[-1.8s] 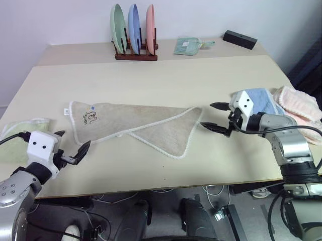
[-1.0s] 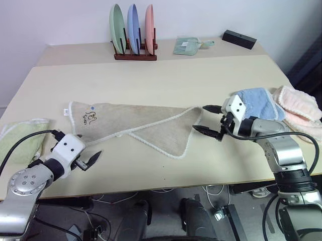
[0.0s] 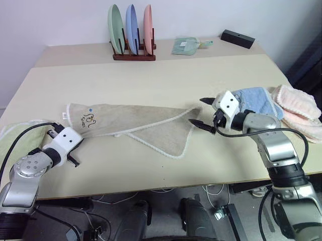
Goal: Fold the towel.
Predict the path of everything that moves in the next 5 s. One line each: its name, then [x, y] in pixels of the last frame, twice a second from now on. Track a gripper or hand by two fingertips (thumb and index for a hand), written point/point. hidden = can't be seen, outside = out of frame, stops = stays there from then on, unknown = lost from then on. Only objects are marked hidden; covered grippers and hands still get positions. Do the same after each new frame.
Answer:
beige towel with white trim: [136, 125] [135, 126] [134, 127] [140, 80] [144, 97] [146, 128] [146, 125] [146, 125] [145, 125] [145, 125] [151, 124]
left gripper: [81, 137]/[84, 139] [80, 139]/[82, 141] [79, 141]/[81, 143] [69, 79]/[71, 81] [72, 112]/[75, 114] [77, 151]/[80, 153] [87, 129]/[89, 131] [72, 119]/[87, 124] [62, 115]/[84, 121] [72, 112]/[95, 121] [97, 114]/[117, 127]
right gripper: [199, 99]/[188, 119] [194, 101]/[188, 112] [189, 103]/[189, 105] [205, 53]/[205, 55] [216, 89]/[216, 92] [219, 126]/[219, 130] [201, 105]/[200, 108] [204, 95]/[198, 109] [210, 95]/[201, 114] [205, 122]/[199, 128] [199, 130]/[197, 128]

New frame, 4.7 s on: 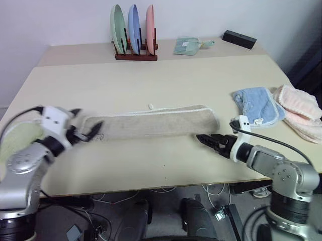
beige towel with white trim: [145, 125] [154, 123] [162, 122] [164, 123] [160, 126] [160, 126] [160, 126] [164, 127] [151, 122] [133, 121] [137, 122]
left gripper: [81, 109]/[104, 121] [107, 117]/[126, 131] [132, 125]/[149, 141] [147, 130]/[162, 148] [145, 133]/[161, 150] [131, 138]/[150, 148] [118, 150]/[137, 148] [130, 129]/[134, 126] [107, 116]/[109, 114] [114, 116]/[120, 118] [150, 126]/[159, 132]
right gripper: [199, 137]/[196, 135] [200, 125]/[198, 124] [200, 112]/[200, 113] [187, 117]/[186, 121] [179, 122]/[172, 137] [179, 123]/[177, 129] [179, 105]/[172, 120] [165, 108]/[160, 131] [170, 116]/[164, 139] [175, 116]/[168, 138] [177, 117]/[170, 138]
human hand: outside outside outside outside outside outside outside outside [311, 71]/[307, 71] [307, 68]/[303, 69] [303, 66]/[299, 67]

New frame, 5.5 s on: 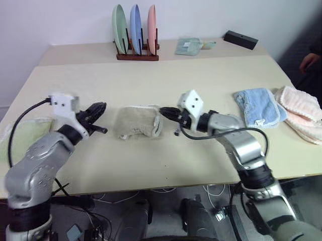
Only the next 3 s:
beige towel with white trim: [138, 122] [134, 124] [134, 124] [134, 124] [166, 93] [227, 97] [264, 100]
left gripper: [104, 102]/[106, 103] [129, 122]/[131, 124] [108, 136]/[113, 138] [119, 141]/[123, 144] [130, 137]/[134, 139] [142, 134]/[146, 137] [149, 133]/[153, 136]
right gripper: [159, 108]/[159, 111] [148, 124]/[147, 126] [170, 112]/[157, 123] [144, 127]/[142, 125] [179, 92]/[178, 89] [233, 104]/[234, 101] [268, 110]/[270, 104]
human hand: [304, 69]/[301, 71] [297, 65]/[294, 66] [296, 64]/[292, 65] [295, 64]/[291, 65] [299, 67]/[296, 68] [298, 65]/[294, 66] [297, 64]/[294, 65]

